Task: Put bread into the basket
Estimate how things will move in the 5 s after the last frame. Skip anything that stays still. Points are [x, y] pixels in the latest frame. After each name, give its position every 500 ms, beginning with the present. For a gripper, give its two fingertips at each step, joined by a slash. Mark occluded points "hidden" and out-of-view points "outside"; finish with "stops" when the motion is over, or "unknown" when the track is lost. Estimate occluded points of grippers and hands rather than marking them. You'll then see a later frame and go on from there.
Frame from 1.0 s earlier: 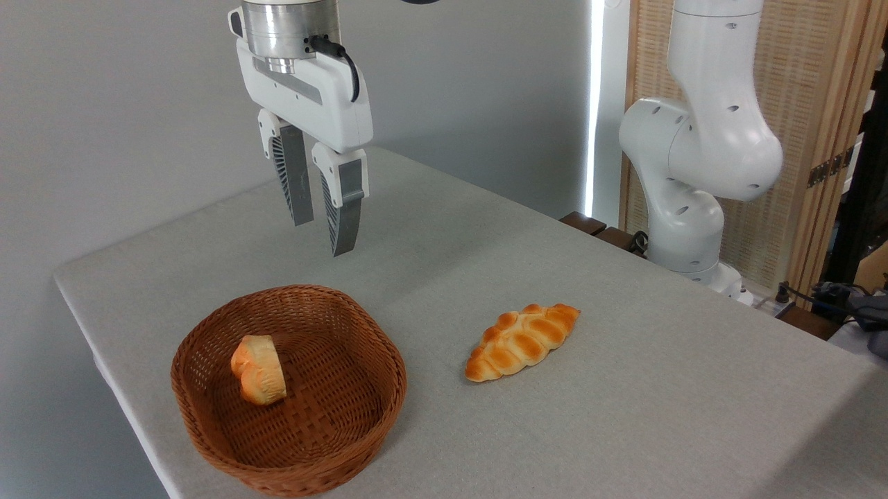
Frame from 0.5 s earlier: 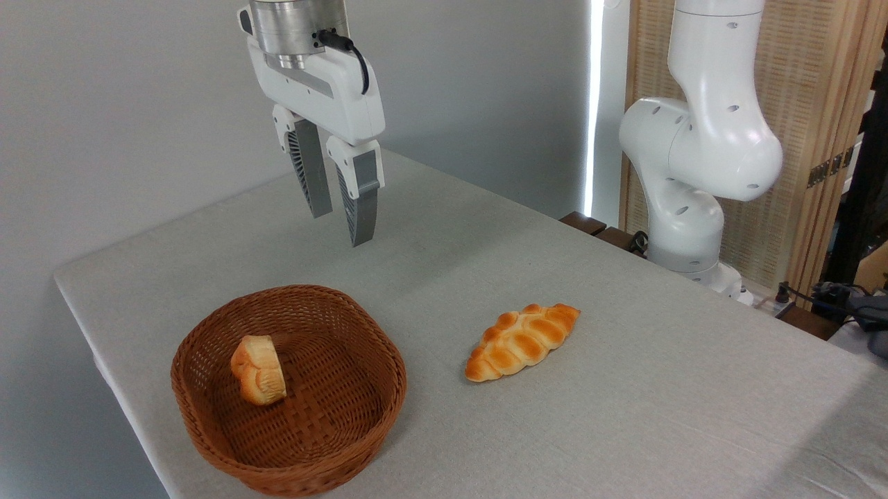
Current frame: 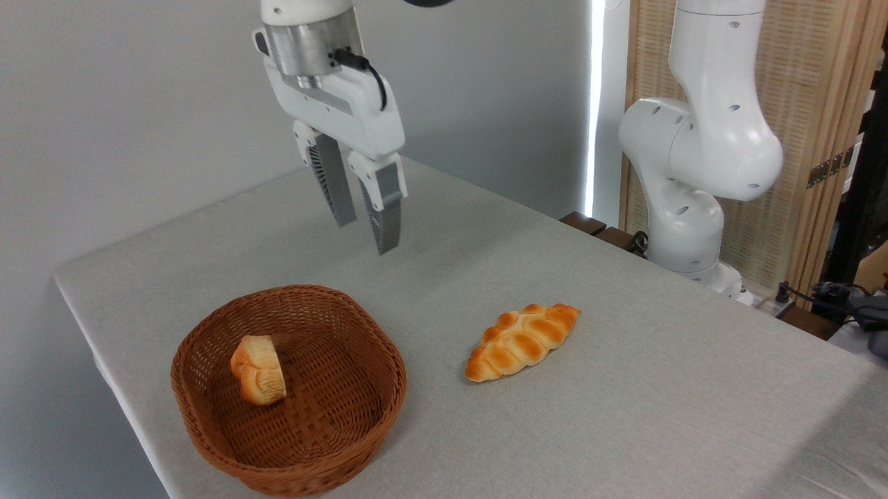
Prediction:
braided bread loaf: [522, 341] [522, 341] [522, 341] [522, 341] [522, 341] [522, 341] [522, 341] [520, 342] [450, 295] [369, 295] [305, 310]
robot gripper: [347, 223]/[388, 251] [412, 272]/[456, 297] [466, 314]/[511, 336] [474, 324]/[520, 349] [478, 334]/[522, 359] [483, 341]/[522, 365] [484, 341]/[522, 365] [490, 344]/[513, 359] [422, 291]/[445, 309] [344, 284]/[366, 306] [281, 293]/[303, 321]

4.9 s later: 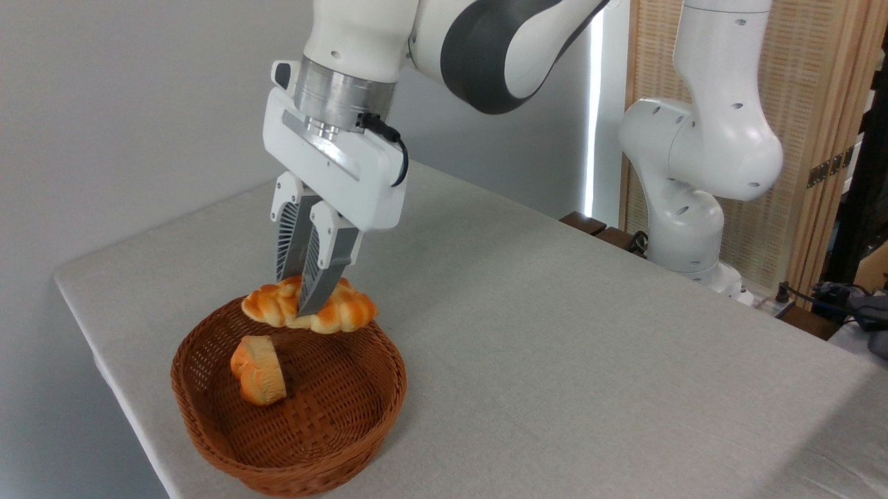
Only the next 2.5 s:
braided bread loaf: [309, 305] [287, 330] [276, 360] [295, 415] [300, 427] [300, 427]
robot gripper: [286, 290]/[307, 315] [260, 307]/[289, 345] [252, 315]/[286, 353] [244, 305]/[288, 349] [277, 261]/[324, 302] [315, 220]/[360, 254]

